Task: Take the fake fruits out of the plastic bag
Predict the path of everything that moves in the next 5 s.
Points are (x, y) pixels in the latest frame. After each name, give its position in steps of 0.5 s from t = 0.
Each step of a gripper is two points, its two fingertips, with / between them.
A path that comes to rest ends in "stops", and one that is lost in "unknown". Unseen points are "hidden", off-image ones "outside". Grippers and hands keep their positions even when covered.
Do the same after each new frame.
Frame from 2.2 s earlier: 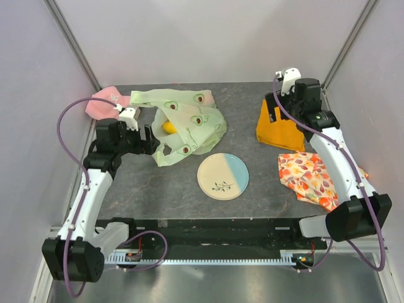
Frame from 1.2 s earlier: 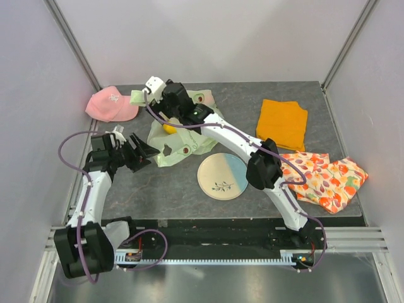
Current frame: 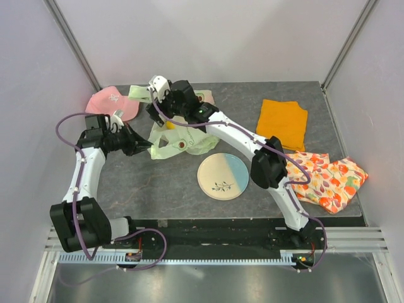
light green plastic bag: (185, 122) (185, 123) (185, 124) (186, 124) (189, 109) (192, 97) (192, 117) (192, 126) (193, 128) (196, 123) (194, 127)
green apple: hidden hidden hidden hidden hidden hidden (188, 129) hidden hidden (197, 129) hidden
yellow banana: hidden hidden hidden hidden hidden hidden (177, 121) (177, 128) (179, 131) (187, 122) hidden
robot's left gripper: (153, 145)/(153, 145) (152, 152)/(152, 152) (151, 150)/(151, 150) (151, 149)/(151, 149) (155, 114)/(155, 114) (149, 43)/(149, 43) (165, 121)/(165, 121) (159, 140)/(159, 140) (159, 149)/(159, 149) (161, 128)/(161, 128) (166, 89)/(166, 89)
robot's right gripper: (151, 116)/(164, 100) (158, 114)/(172, 100) (165, 114)/(180, 99) (165, 122)/(179, 107) (196, 80)/(196, 80) (214, 43)/(214, 43) (223, 139)/(236, 135) (186, 132)/(192, 123) (184, 141)/(190, 137) (210, 116)/(223, 110) (213, 128)/(226, 121)

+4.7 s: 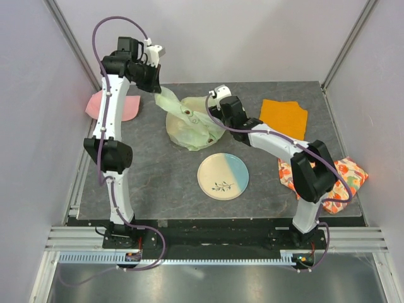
light green plastic bag: (192, 122) (194, 129) (196, 134) (198, 134) (198, 133) (197, 133) (200, 132) (196, 131) (193, 131) (195, 134) (197, 135)
green apple: hidden (201, 138) (202, 139) hidden (200, 136) hidden (203, 124) (201, 117) hidden (203, 137) (204, 135)
yellow banana: hidden hidden hidden (187, 130) (188, 132) (188, 133) hidden hidden (185, 120) (184, 130) (187, 132)
robot's left gripper: (162, 92)/(162, 92) (167, 113)/(167, 113) (161, 163)/(161, 163) (168, 148)/(168, 148) (169, 154)/(169, 154) (169, 154)/(169, 154) (171, 154)/(171, 154) (165, 98)/(165, 98) (165, 127)/(165, 127) (165, 148)/(165, 148) (168, 154)/(168, 154)
robot's right gripper: (217, 120)/(231, 113) (209, 137)/(221, 129) (214, 151)/(226, 140) (197, 134)/(206, 126) (193, 139)/(207, 131) (193, 140)/(205, 134) (199, 121)/(210, 117) (198, 115)/(209, 111) (195, 130)/(207, 123) (199, 138)/(214, 131) (197, 136)/(212, 131)

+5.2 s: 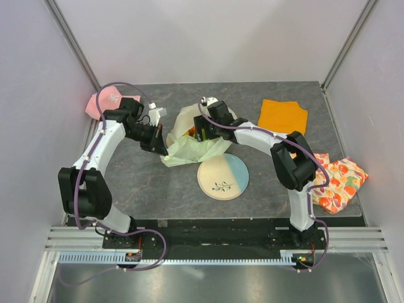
green apple: (204, 134) (202, 134) (206, 135) (214, 174) (203, 164) (206, 167) (209, 170) (213, 172) (212, 171) stops
green pear: hidden hidden (208, 121) (209, 124) (206, 121) (207, 121) (213, 130) (213, 128) (212, 126) stops
robot's left gripper: (168, 154)/(168, 154) (168, 153)/(168, 153) (169, 145)/(169, 145) (169, 144)/(169, 144) (169, 143)/(169, 143) (169, 143)/(169, 143) (170, 151)/(170, 151) (172, 153)/(172, 153) (172, 153)/(172, 153) (170, 158)/(170, 158) (170, 157)/(170, 157)
robot's right gripper: (196, 137)/(211, 132) (194, 135)/(206, 130) (203, 133)/(212, 122) (212, 177)/(217, 165) (200, 166)/(205, 154) (199, 171)/(207, 155) (190, 126)/(196, 117) (189, 131)/(201, 122) (187, 131)/(201, 126) (198, 121)/(212, 118) (186, 129)/(201, 125)

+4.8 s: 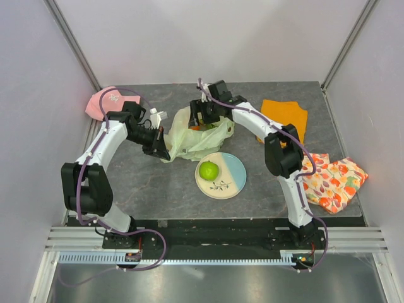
orange fruit: (198, 128) (195, 126) (194, 120) (218, 139) (231, 160) (227, 160) (221, 154) stops
yellow banana: hidden (189, 125) (188, 122) (189, 120) (191, 120) (192, 120) (192, 120) (191, 119) (190, 119) (195, 118) (198, 117)
green pear: (210, 126) (209, 125) hidden hidden hidden (210, 124) (211, 124) (210, 123) (208, 120) (207, 115) (208, 114)
robot's left gripper: (170, 158)/(170, 158) (170, 157)/(170, 157) (172, 148)/(172, 148) (174, 141)/(174, 141) (174, 140)/(174, 140) (174, 141)/(174, 141) (174, 142)/(174, 142) (176, 142)/(176, 142) (176, 141)/(176, 141) (176, 147)/(176, 147) (176, 150)/(176, 150)
robot's right gripper: (189, 126)/(203, 123) (184, 124)/(200, 119) (189, 125)/(199, 120) (203, 124)/(211, 114) (228, 163)/(235, 153) (220, 160)/(228, 152) (216, 155)/(227, 146) (207, 104)/(216, 93) (190, 131)/(197, 126) (197, 113)/(210, 106) (199, 111)/(215, 105)

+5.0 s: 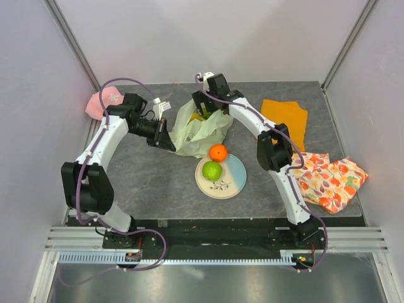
light green plastic bag: (200, 130) (198, 128) (196, 131) (195, 133) (194, 136) (193, 136) (193, 136) (193, 135) (194, 132) (199, 130) (198, 126)
orange fruit: (218, 153) (218, 153) (218, 153) (222, 156) (226, 157) (228, 155) (225, 154) (225, 155) (229, 157) stops
yellow banana: (198, 117) (193, 122) (189, 121) (187, 127) (185, 130) (187, 128) (189, 125) (190, 123) (189, 123) (192, 123) (189, 125)
green pear: (208, 114) hidden (212, 122) hidden hidden (207, 129) hidden hidden (207, 115) (210, 113) hidden
yellow lemon: hidden hidden hidden hidden (179, 137) (180, 135) (180, 135) (179, 134) (179, 133) (185, 131) hidden
robot's left gripper: (176, 150)/(176, 150) (171, 152)/(171, 152) (164, 149)/(164, 149) (159, 153)/(159, 153) (159, 154)/(159, 154) (159, 156)/(159, 156) (159, 155)/(159, 155) (159, 153)/(159, 153) (161, 149)/(161, 149) (166, 141)/(166, 141) (167, 141)/(167, 141)
robot's right gripper: (199, 112)/(214, 105) (192, 131)/(206, 120) (186, 131)/(197, 120) (188, 137)/(192, 133) (188, 143)/(195, 135) (185, 134)/(196, 125) (192, 118)/(200, 112) (197, 127)/(203, 121) (201, 124)/(202, 123) (195, 105)/(199, 101) (189, 134)/(196, 125)

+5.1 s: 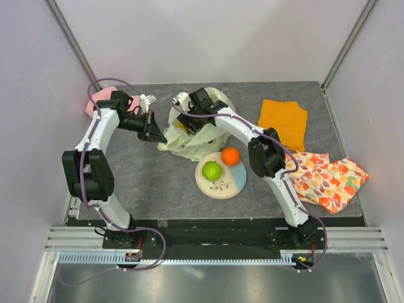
yellow banana: (189, 125) (189, 124) (188, 116) (191, 109) (207, 126) (224, 164) (227, 184) (226, 192) stops
robot's left gripper: (167, 141)/(167, 141) (167, 142)/(167, 142) (168, 141)/(168, 141) (169, 123)/(169, 123) (170, 121)/(170, 121) (170, 124)/(170, 124) (170, 127)/(170, 127) (170, 127)/(170, 127) (170, 128)/(170, 128) (170, 129)/(170, 129) (169, 138)/(169, 138)
robot's right gripper: (188, 131)/(196, 121) (190, 128)/(198, 116) (196, 121)/(200, 115) (198, 114)/(202, 107) (218, 115)/(223, 107) (240, 177)/(240, 169) (232, 181)/(233, 173) (234, 192)/(235, 185) (231, 190)/(232, 184) (230, 192)/(233, 174) (211, 127)/(221, 113)

